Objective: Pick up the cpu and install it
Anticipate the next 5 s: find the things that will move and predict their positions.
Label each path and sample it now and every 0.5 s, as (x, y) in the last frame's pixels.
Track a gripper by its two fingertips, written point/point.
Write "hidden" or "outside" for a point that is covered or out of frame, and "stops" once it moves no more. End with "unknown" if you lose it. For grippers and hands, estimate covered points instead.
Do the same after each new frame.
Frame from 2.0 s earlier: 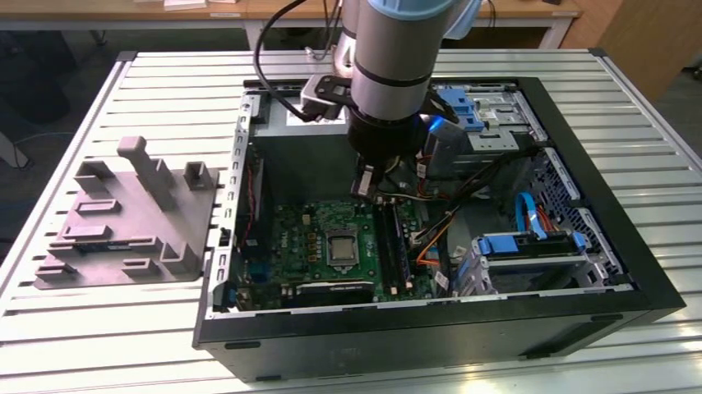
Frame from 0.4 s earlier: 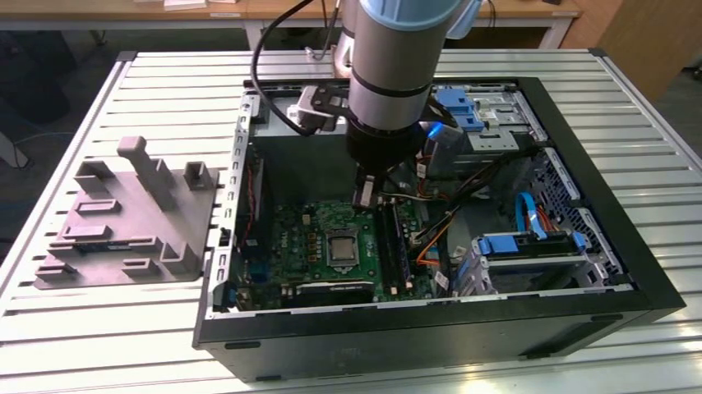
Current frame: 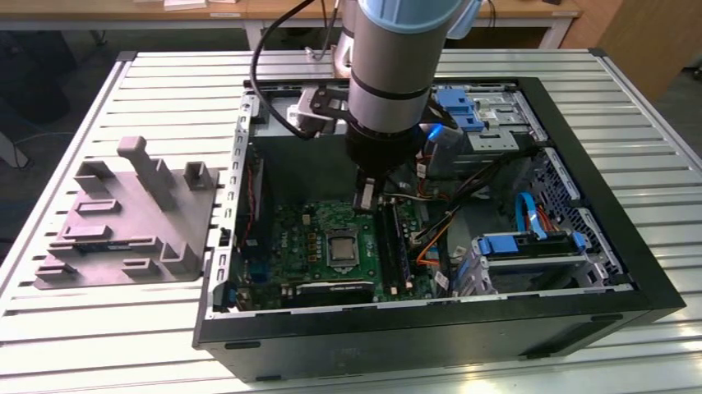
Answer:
gripper: (368, 212)/(368, 212) (368, 214)/(368, 215) (368, 216)/(368, 216) (367, 217)/(367, 218) (367, 220)/(367, 221) (367, 223)/(367, 223) (368, 224)/(368, 225) (368, 224)/(368, 225) (368, 226)/(368, 227) stops

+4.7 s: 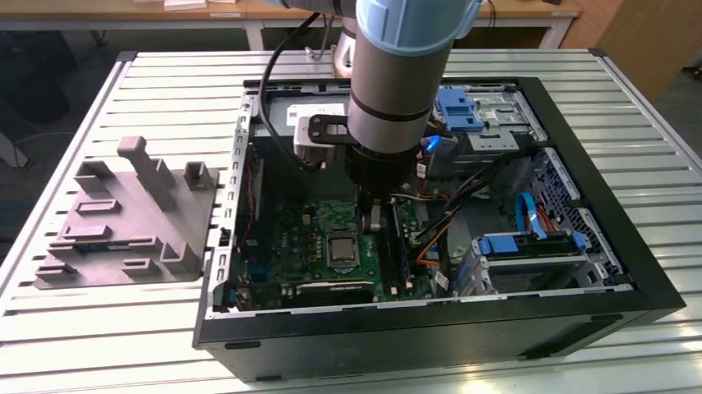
gripper: (368, 230)/(368, 230) (368, 233)/(368, 233) (368, 237)/(368, 237) (369, 241)/(369, 242) (369, 245)/(369, 245) (369, 249)/(369, 249) (369, 252)/(369, 252) (370, 254)/(370, 254) stops

